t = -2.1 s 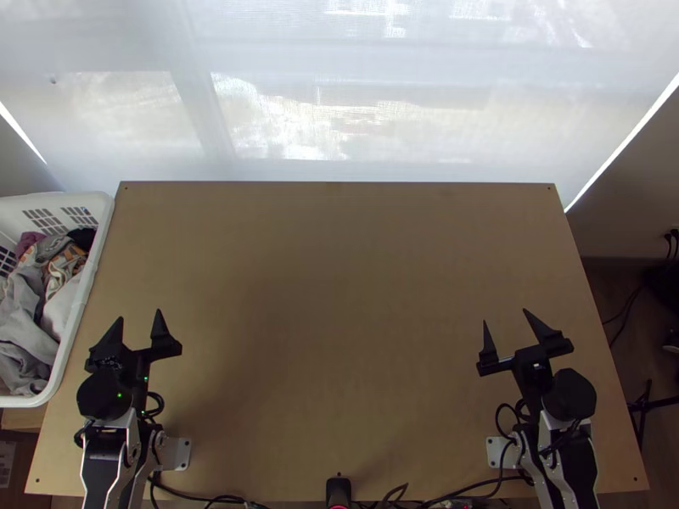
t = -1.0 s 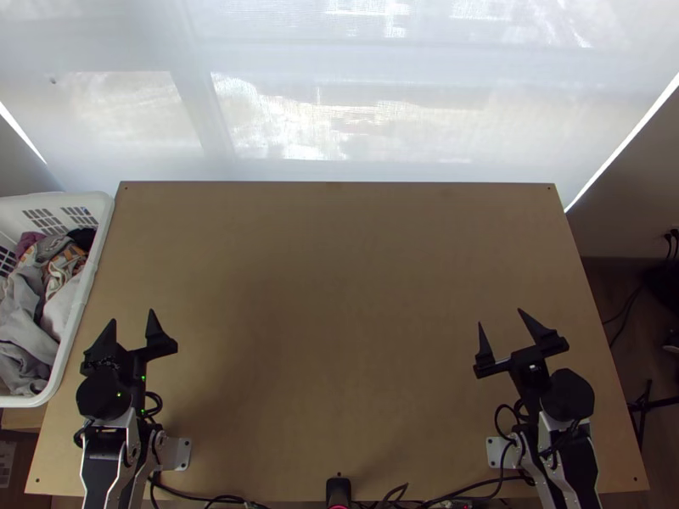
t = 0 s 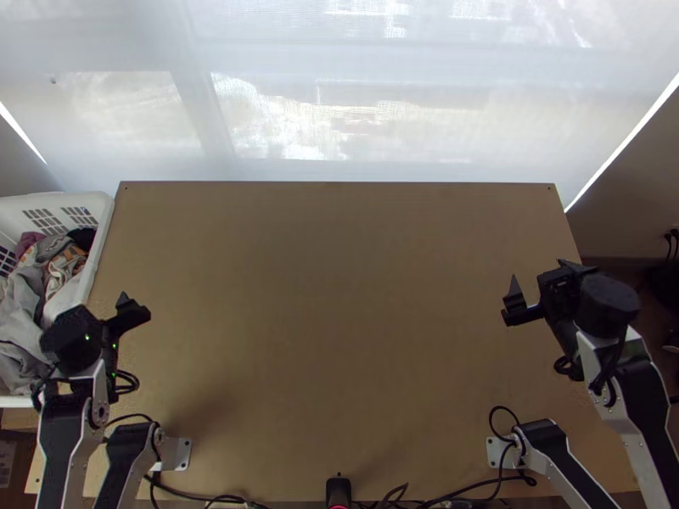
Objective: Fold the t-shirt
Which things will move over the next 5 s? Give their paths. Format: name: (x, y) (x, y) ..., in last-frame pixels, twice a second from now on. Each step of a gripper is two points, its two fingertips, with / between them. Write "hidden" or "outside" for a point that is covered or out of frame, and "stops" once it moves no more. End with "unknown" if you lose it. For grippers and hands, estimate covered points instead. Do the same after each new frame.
gray t-shirt: (21, 327) (21, 327) (21, 327) (21, 327) (22, 326) (23, 323) (24, 298) (30, 239) (154, 255) (279, 272) (329, 309)
robot's left gripper: (88, 309)/(127, 291) (24, 289)/(61, 260) outside outside/(14, 306) (7, 331)/(36, 310) (36, 318)/(37, 318) (20, 286)/(20, 285) outside (146, 133)/(147, 133) (301, 239)/(302, 239) (338, 300)/(356, 320)
robot's right gripper: (509, 274)/(558, 257) (503, 283)/(550, 264) (504, 291)/(551, 272) (506, 302)/(551, 283) (511, 309)/(557, 290) (514, 312)/(561, 295) (515, 311)/(561, 295) (517, 305)/(565, 288) (522, 311)/(571, 293) (529, 318)/(580, 302) (535, 321)/(586, 307)

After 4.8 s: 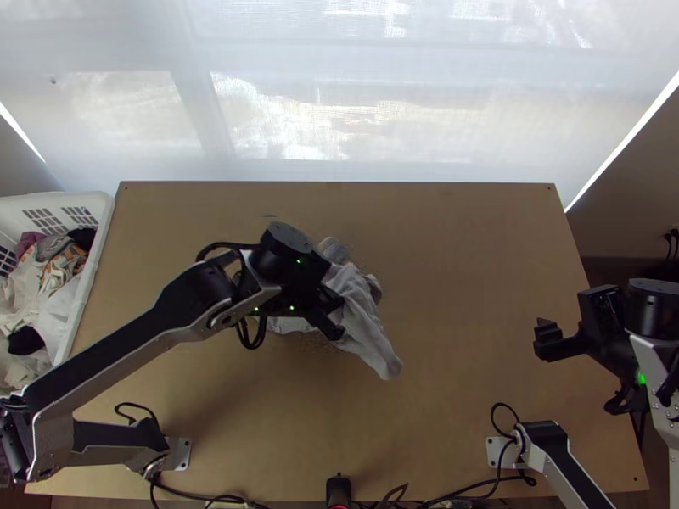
gray t-shirt: (329, 300) (330, 322) (330, 322) (330, 322) (330, 322) (333, 321) (341, 324) (350, 328) (357, 332) stops
robot's left gripper: (342, 302)/(344, 305) (282, 253)/(311, 271) (230, 262)/(259, 273) (240, 260)/(268, 271) (262, 262)/(274, 267) (303, 249)/(303, 249) (398, 250)/(398, 250) (404, 317)/(404, 317) (358, 299)/(379, 329) (309, 287)/(333, 316) (283, 280)/(309, 307)
robot's right gripper: (533, 320)/(584, 305) (535, 321)/(586, 307) (525, 307)/(575, 290) (514, 305)/(562, 283) (511, 305)/(558, 283) (499, 293)/(543, 269) (480, 277)/(521, 251) (484, 281)/(526, 256) (480, 296)/(519, 270) (448, 311)/(479, 282) (409, 333)/(432, 300)

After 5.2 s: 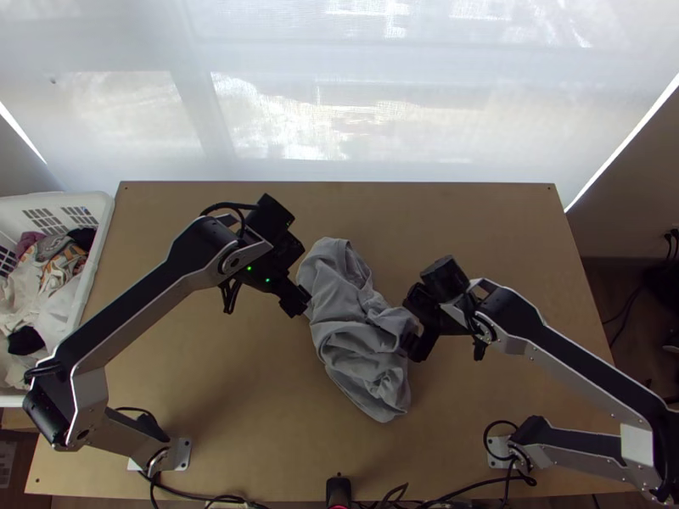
gray t-shirt: (356, 330) (353, 330) (353, 330) (372, 320) (385, 316) (395, 313) (398, 313) (400, 313) (404, 299) (379, 269) (336, 230)
robot's left gripper: (279, 279)/(305, 307) (263, 288)/(289, 315) (263, 284)/(290, 311) (297, 285)/(321, 314) (310, 332)/(328, 366) (322, 344)/(341, 375) (334, 347)/(353, 377) (339, 351)/(349, 371) (328, 321)/(328, 321) (274, 237)/(274, 237) (186, 173)/(186, 173)
robot's right gripper: (396, 340)/(416, 305) (367, 345)/(382, 312) (385, 321)/(386, 319) (439, 290)/(440, 288) (491, 257)/(492, 256) (504, 255)/(505, 254) (509, 257)/(511, 256) (513, 260)/(515, 259) (519, 246)/(520, 245) (513, 205)/(515, 204) (468, 191)/(469, 189)

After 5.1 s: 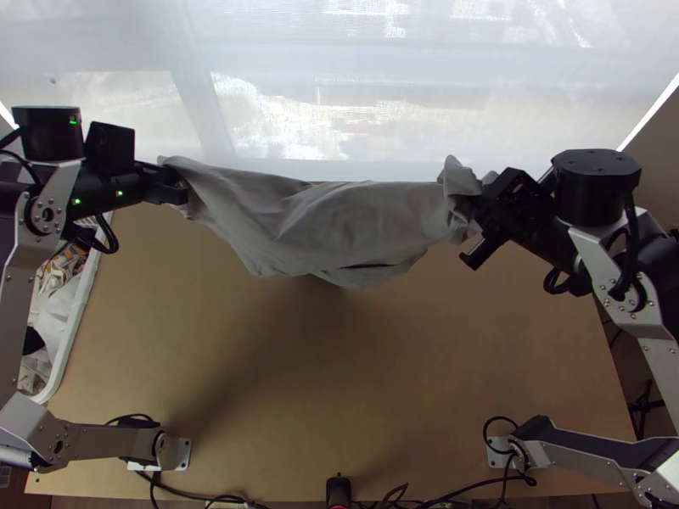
gray t-shirt: (327, 223) (332, 244) (347, 234) (355, 269) (377, 314) (373, 312) (373, 306) (372, 305) (372, 305) (372, 305) (372, 300)
robot's left gripper: (183, 175)/(184, 175) (210, 188)/(210, 189) (192, 191)/(192, 191) (155, 256)/(156, 257) (248, 262)/(248, 262) (267, 251)/(278, 259) (268, 262)/(294, 285) (281, 324)/(298, 355) (297, 341)/(310, 373) (308, 354)/(308, 354) (306, 308)/(306, 308)
robot's right gripper: (465, 190)/(466, 188) (458, 236)/(459, 235) (504, 223)/(506, 221) (572, 219)/(574, 217) (498, 260)/(500, 258) (481, 264)/(482, 263) (490, 265)/(491, 264) (493, 265)/(494, 264) (494, 267)/(495, 266) (494, 268)/(495, 267) (497, 262)/(499, 261)

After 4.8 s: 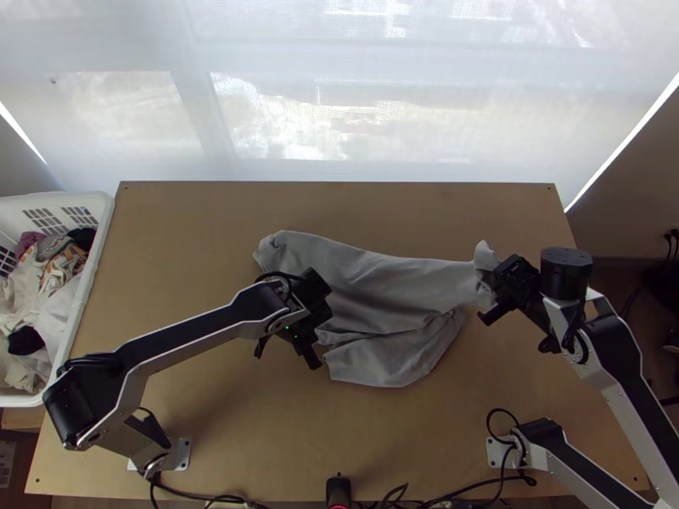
gray t-shirt: (372, 304) (371, 293) (369, 282) (368, 294) (361, 293) (352, 288) (346, 286) (345, 288) (344, 290) (341, 280) (338, 267)
robot's left gripper: (310, 340)/(310, 340) (282, 241)/(282, 241) (225, 179)/(225, 179) (219, 200)/(219, 200) (231, 213)/(231, 213) (196, 180)/(196, 180) (184, 183)/(184, 183) (182, 192)/(182, 192) (183, 192)/(183, 192) (181, 193)/(181, 193) (165, 177)/(165, 177)
robot's right gripper: (494, 267)/(495, 266) (504, 251)/(506, 250) (507, 249)/(508, 248) (472, 280)/(505, 255) (444, 304)/(473, 271) (417, 338)/(436, 299) (387, 338)/(401, 300) (387, 321)/(399, 288) (396, 316)/(407, 288) (395, 289)/(395, 288) (430, 248)/(431, 248)

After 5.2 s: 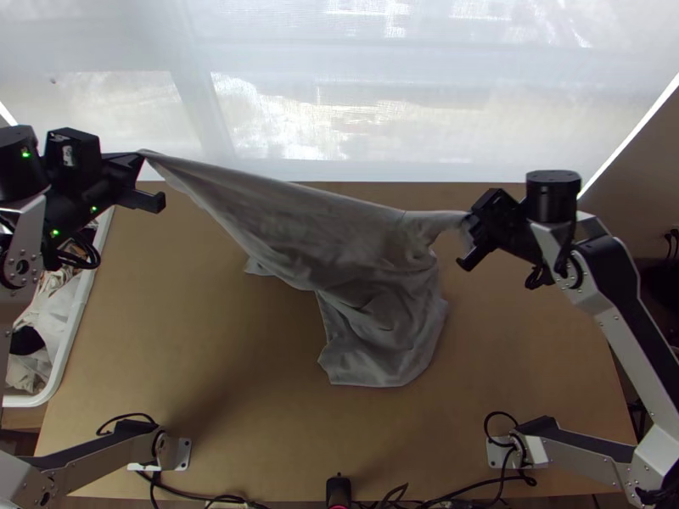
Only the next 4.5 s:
gray t-shirt: (336, 262) (323, 243) (313, 267) (306, 345) (323, 322) (332, 323) (328, 310) (320, 294) (318, 288) (318, 288)
robot's left gripper: (145, 156)/(145, 156) (42, 127)/(42, 127) outside outside (89, 222)/(89, 222) (181, 217)/(181, 217) (201, 198)/(201, 198) (187, 179)/(187, 179) (198, 182)/(198, 182) (197, 172)/(197, 172)
robot's right gripper: (462, 213)/(462, 213) (575, 154)/(575, 153) outside outside (548, 236)/(548, 236) (473, 213)/(473, 213) (436, 190)/(436, 190) (427, 175)/(427, 175) (418, 176)/(418, 175) (421, 173)/(421, 173)

